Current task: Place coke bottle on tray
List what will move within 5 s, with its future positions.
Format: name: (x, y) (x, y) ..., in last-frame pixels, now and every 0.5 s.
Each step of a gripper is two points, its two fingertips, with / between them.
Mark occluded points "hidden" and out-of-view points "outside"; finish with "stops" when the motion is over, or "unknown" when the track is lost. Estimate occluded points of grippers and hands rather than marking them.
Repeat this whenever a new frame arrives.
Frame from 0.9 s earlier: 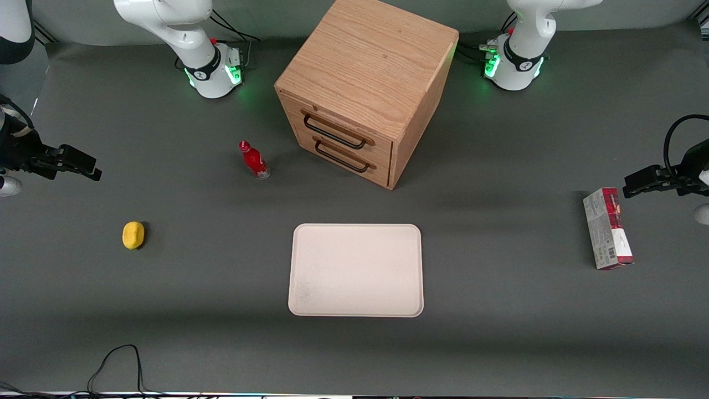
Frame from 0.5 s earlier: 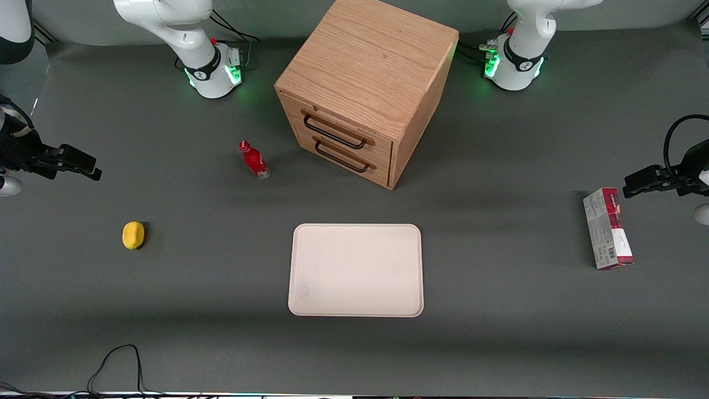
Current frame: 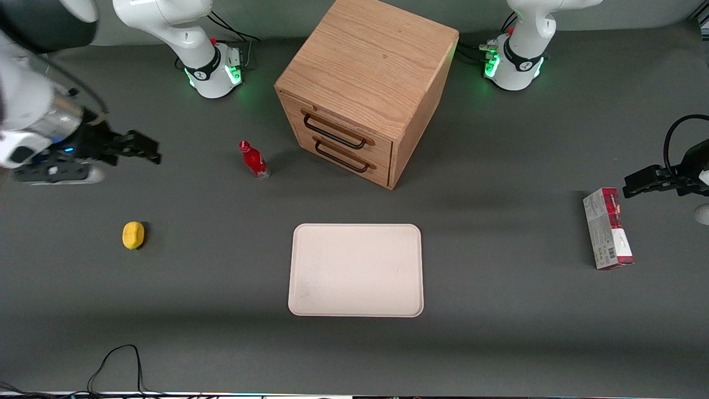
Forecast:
red coke bottle: (254, 160) (254, 160) (254, 160) (254, 160) (254, 160) (254, 160) (254, 160) (254, 160) (253, 160) (244, 154) (225, 136)
gripper: (121, 161)/(160, 159) (182, 124)/(220, 120) (201, 107)/(237, 101) (216, 121)/(249, 116) (223, 135)/(254, 131) (226, 148)/(257, 145) (227, 148)/(257, 145) (233, 149)/(253, 147) (239, 148)/(249, 148) (231, 141)/(241, 141) (205, 117)/(218, 116)

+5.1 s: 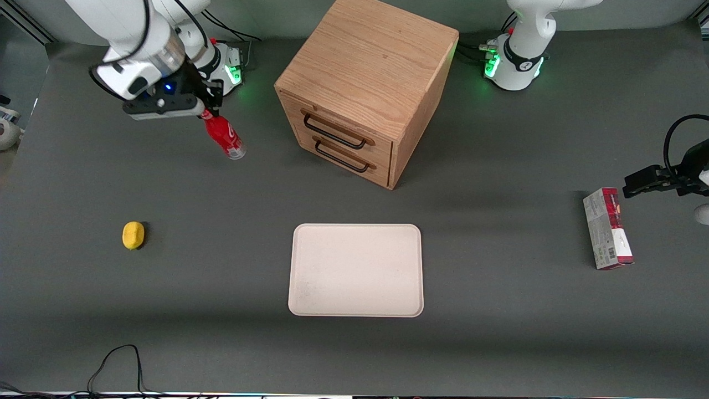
red coke bottle: (223, 134) (229, 154) (275, 220) (294, 254) (301, 276) (302, 284) stops
gripper: (202, 114)/(216, 113) (208, 133)/(222, 132) (257, 205)/(272, 203) (278, 235)/(292, 233) (286, 267)/(298, 266) (291, 273)/(303, 272) (291, 274)/(303, 273) (279, 273)/(313, 270) (254, 247)/(295, 243) (191, 192)/(239, 190) (71, 188)/(117, 187)

